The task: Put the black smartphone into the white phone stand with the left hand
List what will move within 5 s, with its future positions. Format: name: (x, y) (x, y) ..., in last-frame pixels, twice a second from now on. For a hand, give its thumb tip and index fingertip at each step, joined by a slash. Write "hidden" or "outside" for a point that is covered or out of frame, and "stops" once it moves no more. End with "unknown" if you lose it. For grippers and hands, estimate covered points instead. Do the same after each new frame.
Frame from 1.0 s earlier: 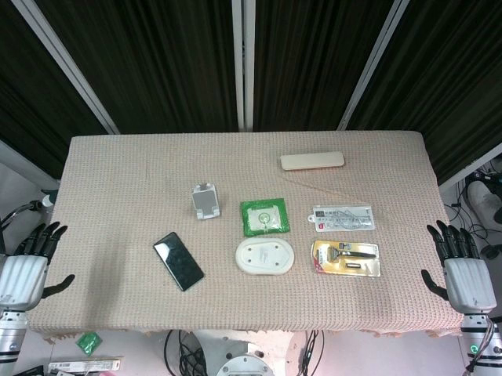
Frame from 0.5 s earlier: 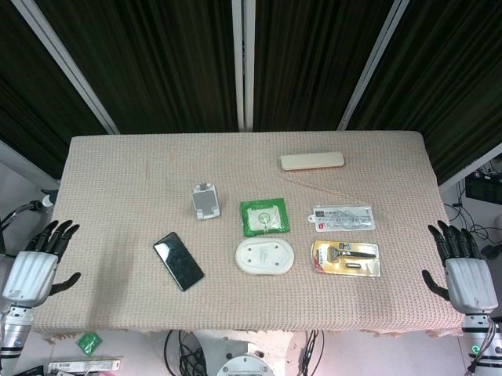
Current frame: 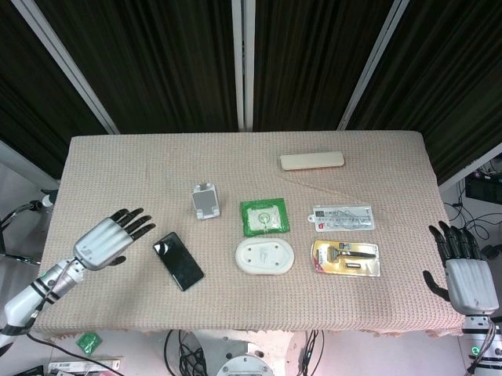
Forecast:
black smartphone: (179, 262) (179, 262) (179, 262) (179, 262) (179, 262) (176, 263) (178, 257) (174, 234) (176, 199) (199, 195) (201, 196)
left robot hand: (125, 258)/(155, 225) (152, 254)/(180, 244) (160, 258)/(194, 246) (158, 259)/(194, 244) (160, 259)/(189, 246) (158, 262)/(186, 247) (159, 257)/(186, 241) (151, 235)/(181, 218) (150, 193)/(185, 186) (175, 187)/(210, 183) (182, 186)/(214, 184)
right robot hand: (425, 271)/(430, 226) (429, 273)/(435, 228) (429, 274)/(435, 228) (429, 273)/(435, 228) (428, 273)/(435, 228) (428, 274)/(434, 229) (428, 275)/(434, 229) (429, 275)/(435, 229) (431, 274)/(440, 229) (438, 275)/(448, 230) (442, 275)/(454, 230)

